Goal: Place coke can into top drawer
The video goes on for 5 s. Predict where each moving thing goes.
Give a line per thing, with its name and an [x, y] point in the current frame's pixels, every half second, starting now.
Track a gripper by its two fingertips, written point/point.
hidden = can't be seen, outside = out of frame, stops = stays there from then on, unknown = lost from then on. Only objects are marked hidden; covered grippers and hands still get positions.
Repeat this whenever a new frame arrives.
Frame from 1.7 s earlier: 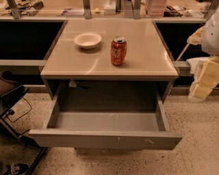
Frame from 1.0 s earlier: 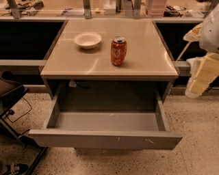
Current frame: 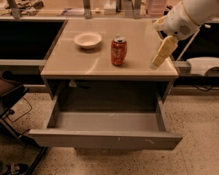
red coke can: [118, 51] [118, 51] [118, 51] [118, 51] [118, 51] [118, 51] [119, 51] [121, 49] [128, 47] [140, 43] [157, 43]
robot gripper with yellow fingers: [153, 67]/[148, 30] [141, 66]/[139, 35] [129, 64]/[130, 40] [127, 66]/[128, 42] [122, 67]/[123, 46] [117, 65]/[119, 46] [114, 63]/[118, 48] [115, 60]/[118, 48] [121, 58]/[125, 45] [132, 55]/[136, 42] [147, 58]/[151, 42]

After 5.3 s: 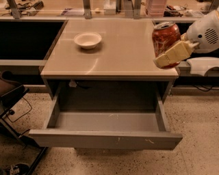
red coke can: [167, 45] [166, 58] [165, 71] [161, 89] [160, 89] [149, 95] [138, 100] [133, 98] [124, 96] [116, 95] [111, 97]
robot gripper with yellow fingers: [156, 63]/[160, 44] [154, 74]/[159, 57] [153, 85]/[157, 69] [148, 99]/[153, 86] [147, 98]/[152, 86] [136, 104]/[143, 92] [125, 109]/[133, 98] [120, 107]/[128, 96] [113, 105]/[120, 94] [106, 104]/[113, 93] [102, 107]/[108, 96]

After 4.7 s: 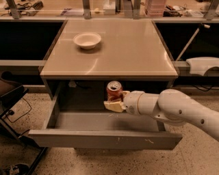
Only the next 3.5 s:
red coke can: [115, 95] [109, 98] [104, 102] [99, 105] [96, 107] stops
robot gripper with yellow fingers: [105, 104]/[112, 93] [100, 108]/[106, 97] [96, 112]/[100, 101] [92, 115]/[96, 104] [90, 117]/[93, 106] stops

